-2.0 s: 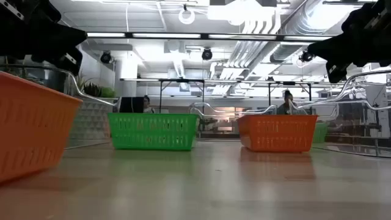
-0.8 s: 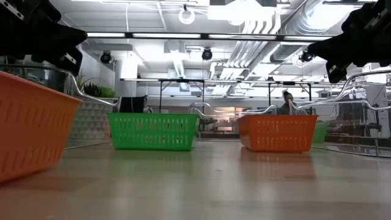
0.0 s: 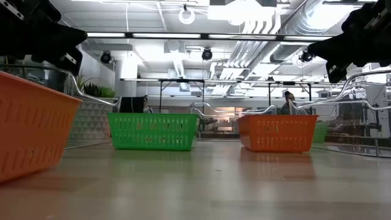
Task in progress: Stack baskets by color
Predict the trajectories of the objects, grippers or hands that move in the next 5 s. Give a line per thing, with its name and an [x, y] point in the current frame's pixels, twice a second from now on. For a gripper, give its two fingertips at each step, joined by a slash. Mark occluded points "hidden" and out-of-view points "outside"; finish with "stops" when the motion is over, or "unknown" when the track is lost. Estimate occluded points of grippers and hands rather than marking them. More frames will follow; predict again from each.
robot's left gripper: [87, 25]/[87, 25] [87, 25]/[87, 25] [87, 25]/[87, 25] outside outside outside outside outside stops
robot's right gripper: [308, 50]/[308, 50] [308, 50]/[308, 50] [308, 50]/[308, 50] [308, 50]/[308, 50] [308, 45]/[308, 45] [314, 2]/[314, 2] outside [286, 21]/[297, 31] [308, 92]/[322, 91] [311, 115]/[326, 113] [314, 127]/[328, 125]

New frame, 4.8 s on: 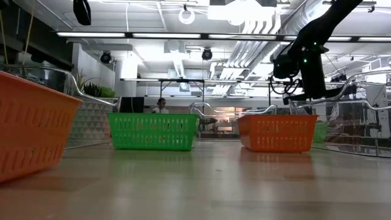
green plastic basket: [153, 131] [153, 131] [153, 131] [153, 131] [153, 131] [153, 131] [153, 131] [158, 131] [164, 131] [170, 131] [174, 131]
green plastic basket: [305, 133] [302, 133] [281, 87] [260, 42] [237, 7] [205, 13] [156, 48] [166, 95] [169, 103] [173, 110] [175, 115]
robot's right gripper: [313, 122]/[327, 120] [315, 132]/[325, 130] [317, 110]/[317, 110] [282, 39]/[282, 39] [252, 18]/[252, 18] [218, 25]/[218, 25] [183, 66]/[183, 66] [195, 96]/[195, 96] [196, 98]/[196, 98] [191, 94]/[191, 96] [195, 73]/[194, 76]

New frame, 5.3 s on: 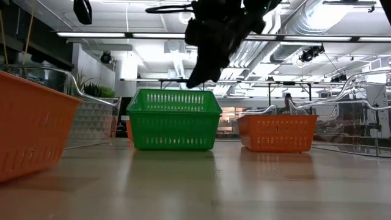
green plastic basket: [175, 115] [172, 120] [172, 127] stops
robot's right gripper: [188, 84]/[188, 85] [182, 92]/[182, 92] [198, 75]/[198, 75] [245, 22]/[245, 22] [257, 6]/[257, 6] [257, 4]/[257, 4] outside outside outside outside outside

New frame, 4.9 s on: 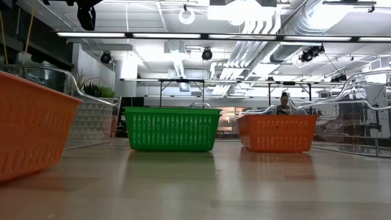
green plastic basket: hidden hidden hidden [200, 1] [181, 29] [174, 66] [197, 72] [178, 83] [175, 94] [179, 99] [174, 110]
robot's right gripper: outside outside outside outside [221, 24]/[221, 24] [213, 71]/[213, 71] [229, 60]/[229, 60] [215, 85]/[215, 85] [216, 96]/[216, 96] [223, 99]/[223, 99] [213, 93]/[210, 92]

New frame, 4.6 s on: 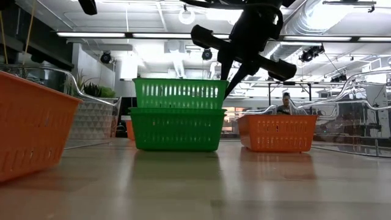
green plastic basket: [178, 131] [172, 131] [167, 131] stops
green plastic basket: [178, 127] [172, 127] [167, 128] stops
green plastic basket: [180, 100] [173, 113] [166, 124] stops
robot's left gripper: outside outside outside outside outside outside outside [156, 28]/[160, 23] [158, 69]/[165, 64] [156, 102]/[161, 102] [147, 115]/[149, 119]
robot's right gripper: [222, 99]/[222, 99] [212, 93]/[206, 89] [222, 90]/[209, 82] [272, 46]/[271, 47] [280, 12]/[280, 12] outside outside outside outside outside outside

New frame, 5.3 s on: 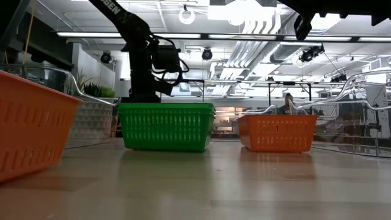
orange plastic basket: hidden hidden hidden hidden [171, 19] [182, 0] [129, 21] [70, 14] [40, 21] [34, 35] [32, 46]
robot's left gripper: [144, 117]/[147, 121] [138, 124]/[139, 126] [143, 111]/[143, 111] [148, 66]/[148, 66] [168, 4]/[168, 4] outside outside outside stops

